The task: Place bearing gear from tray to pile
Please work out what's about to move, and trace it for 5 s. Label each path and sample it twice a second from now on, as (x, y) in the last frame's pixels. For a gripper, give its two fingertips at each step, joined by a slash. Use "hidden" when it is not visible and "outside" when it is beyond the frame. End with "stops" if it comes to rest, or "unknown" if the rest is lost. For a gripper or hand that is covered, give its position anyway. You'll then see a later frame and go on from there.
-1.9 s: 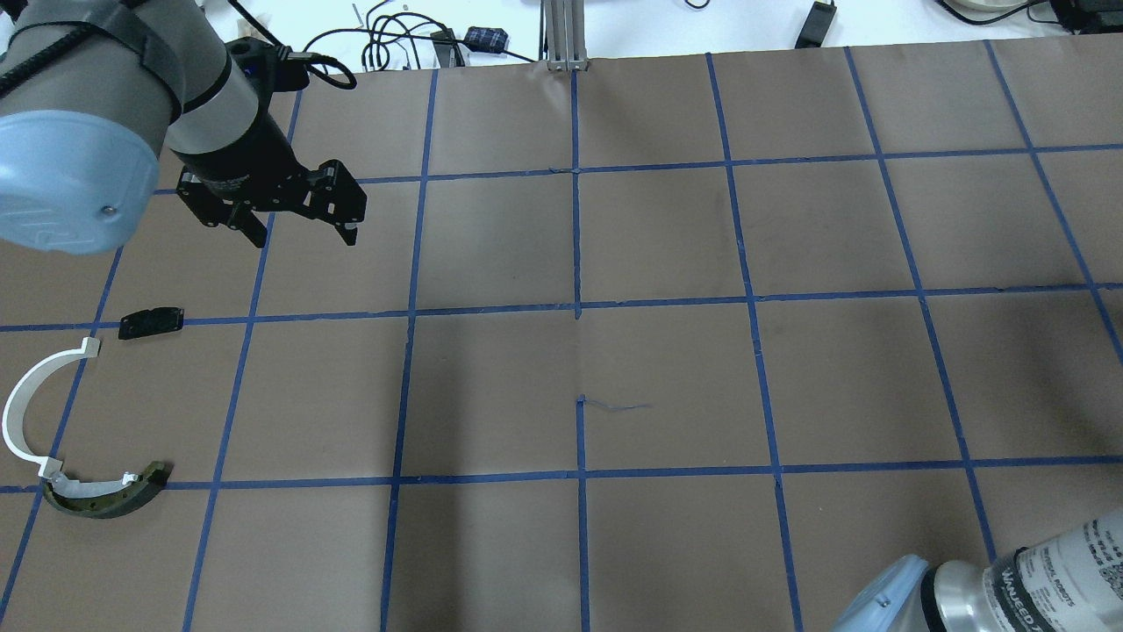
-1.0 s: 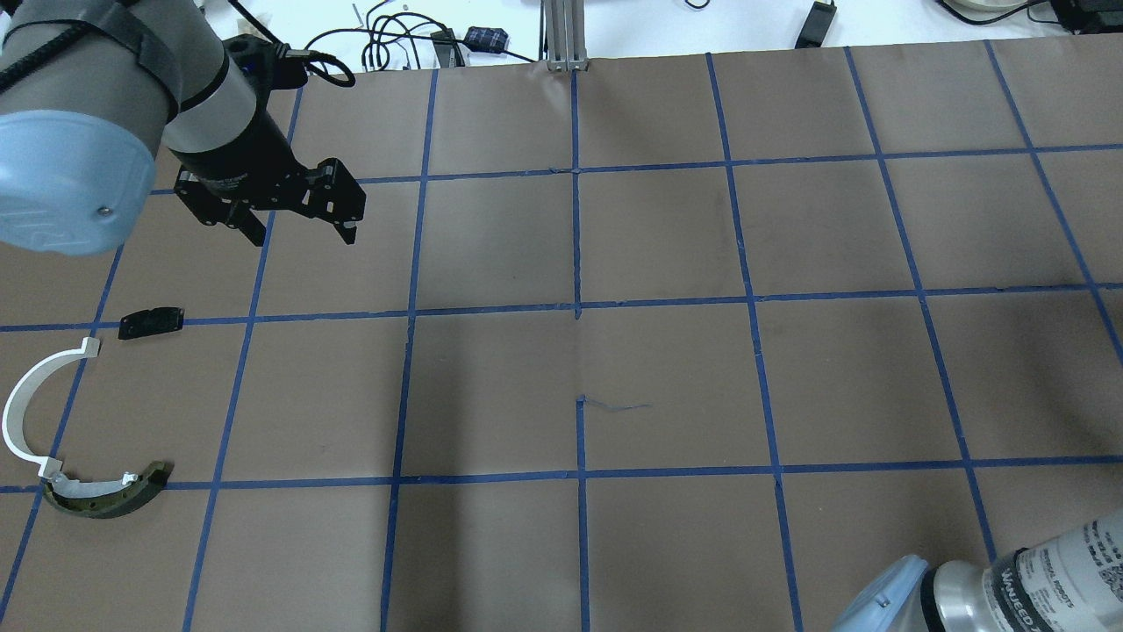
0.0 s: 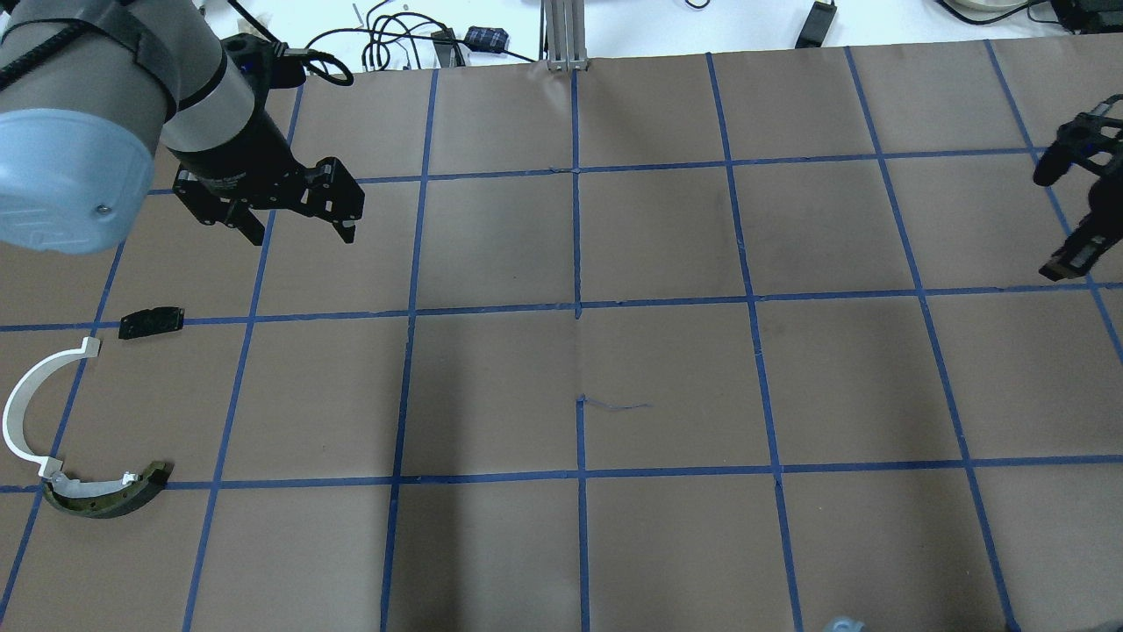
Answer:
small black bearing gear: (1048, 272) (819, 271) (624, 303) (559, 340) (523, 360) stops
robot's left gripper: (265, 239)/(348, 236) (263, 239)/(346, 236) (264, 239)/(347, 236) (266, 241)/(348, 238) (289, 259)/(368, 254) (396, 279)/(467, 280) (473, 318)/(538, 325) (490, 343)/(551, 352) (493, 351)/(551, 360) (500, 357)/(545, 362) (514, 358)/(529, 359)
robot's right gripper: (1069, 267)/(1079, 254) (831, 265)/(847, 257) (623, 302)/(639, 301) (554, 333)/(590, 333) (708, 256)/(773, 242) (1050, 250)/(1110, 220) outside outside outside outside outside

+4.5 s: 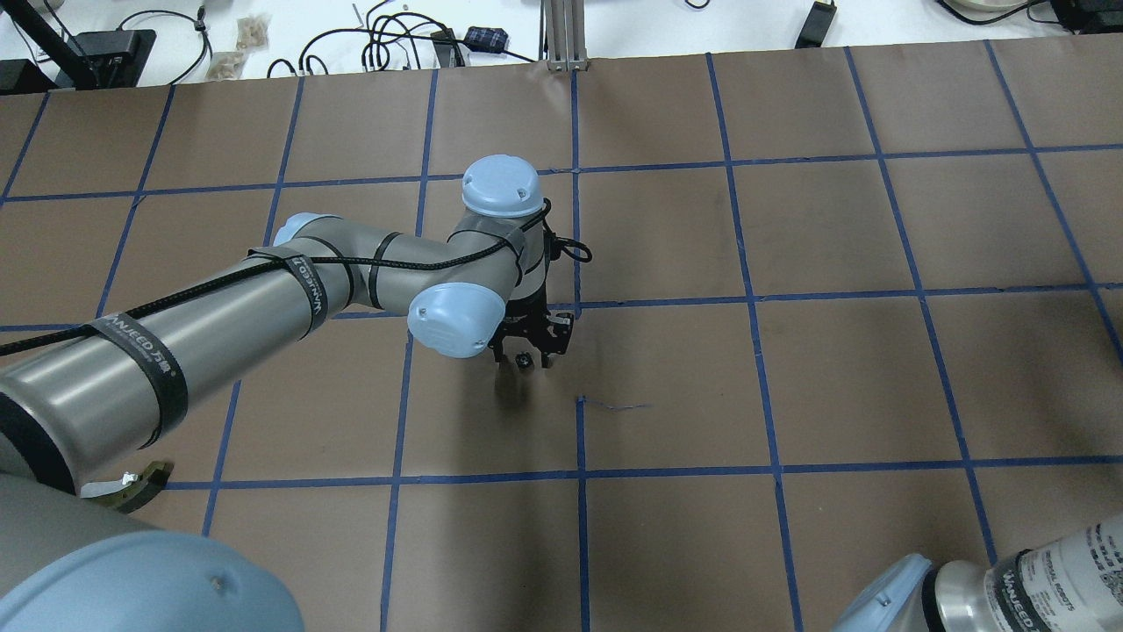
small black bearing gear: (523, 360) (523, 358) (465, 297) (301, 260) (181, 304) (104, 356) (112, 368) (119, 380) (118, 388) stops
small black bearing gear: hidden hidden hidden (1049, 286) (872, 327) (677, 379) (576, 398) (553, 387) stops
robot's left gripper: (501, 358)/(544, 362) (514, 357)/(529, 359) (468, 303)/(485, 304) (298, 259)/(314, 260) (160, 310)/(175, 311) (98, 357)/(113, 358) (106, 370)/(120, 370) (114, 383)/(128, 384) (108, 393)/(121, 393) (101, 399)/(124, 398) (97, 370)/(152, 363)
robot's right gripper: outside outside outside (1075, 284)/(1085, 278) (853, 330)/(865, 326) (683, 377)/(695, 375) (583, 398)/(595, 397) (552, 366)/(586, 365) (659, 259)/(728, 248) (759, 224)/(843, 209) (754, 181)/(847, 163)

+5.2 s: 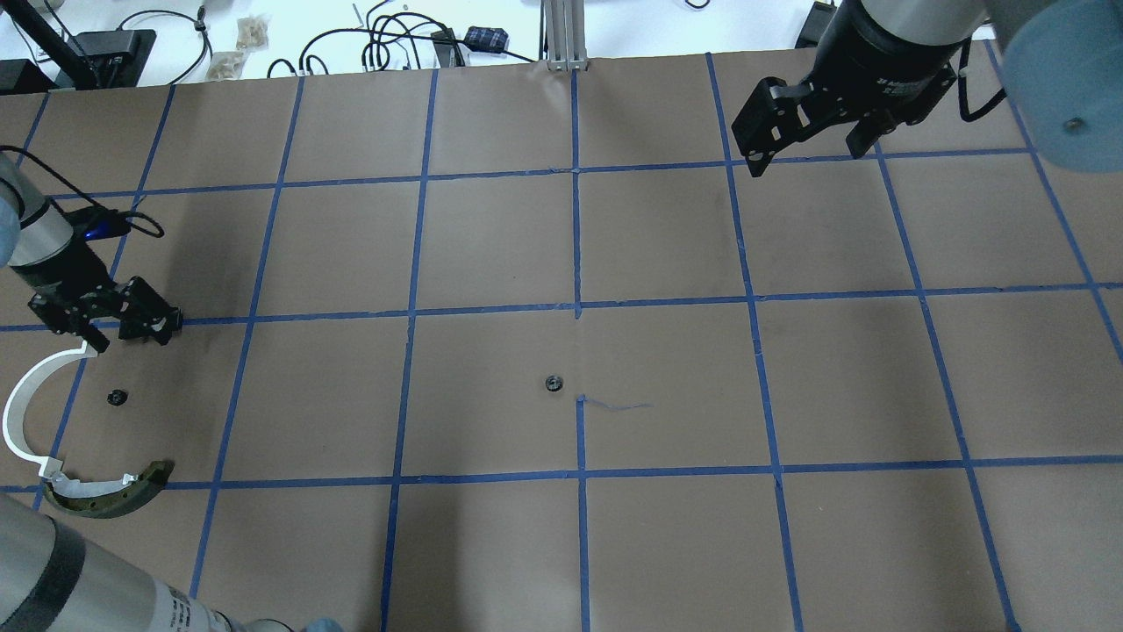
small black bearing gear: (553, 383) (553, 383) (553, 383) (553, 383) (553, 383) (553, 382) (553, 381) (482, 331) (359, 288) (190, 298) (127, 357)
robot's left gripper: (127, 327)/(186, 320) (294, 258)/(356, 254) (438, 289)/(501, 285) (505, 351)/(568, 346) (520, 380)/(582, 375) (529, 388)/(577, 384) (546, 387)/(562, 386) (515, 353)/(531, 352) (353, 280)/(370, 278) (181, 300)/(198, 300) (110, 359)/(127, 358)
robot's right gripper: (759, 164)/(854, 144) (788, 173)/(881, 152) (778, 119)/(870, 100) (771, 116)/(860, 98) (771, 120)/(859, 102) (771, 121)/(859, 103) (772, 120)/(861, 101) (772, 125)/(860, 107) stops

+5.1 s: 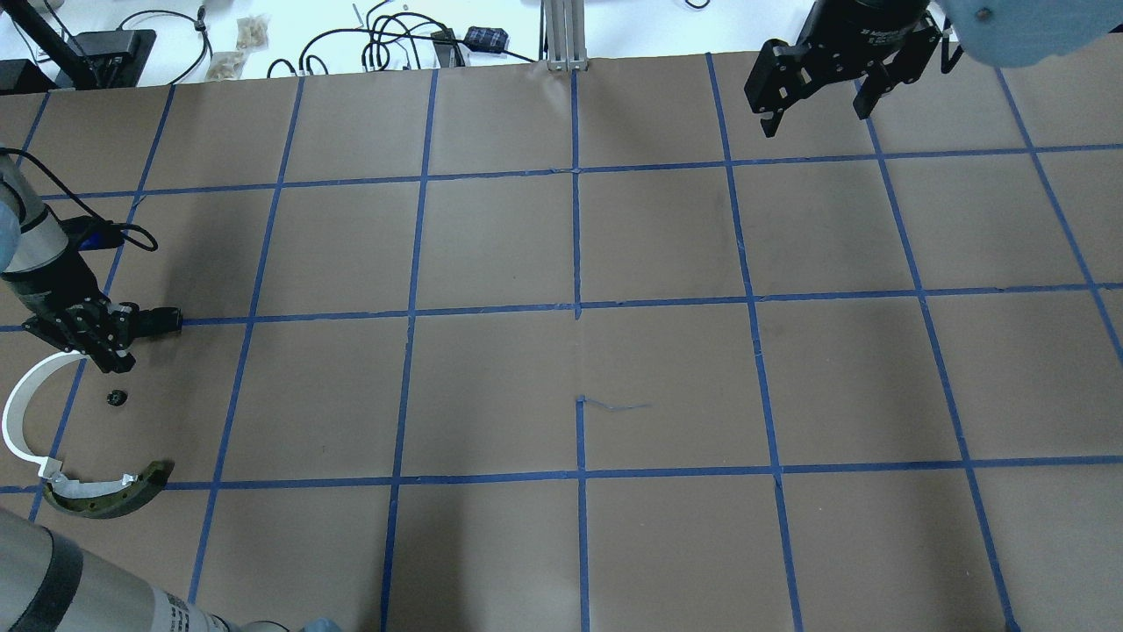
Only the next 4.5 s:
small black bearing gear: (119, 365) (129, 384) stops
robot's left gripper: (111, 366)/(128, 365) (121, 391)/(137, 390) (121, 389)/(137, 388) (121, 389)/(142, 388) (97, 374)/(157, 371) (142, 288)/(208, 283) (209, 213)/(282, 214) (254, 219)/(334, 225) (271, 237)/(352, 240) (257, 242)/(339, 243)
robot's right gripper: (772, 129)/(859, 110) (772, 128)/(860, 110) (772, 129)/(859, 110) (772, 129)/(859, 111) (772, 131)/(859, 113) (771, 131)/(859, 113) (771, 131)/(858, 113) (757, 133)/(843, 118) (757, 146)/(845, 132) (762, 147)/(850, 133)

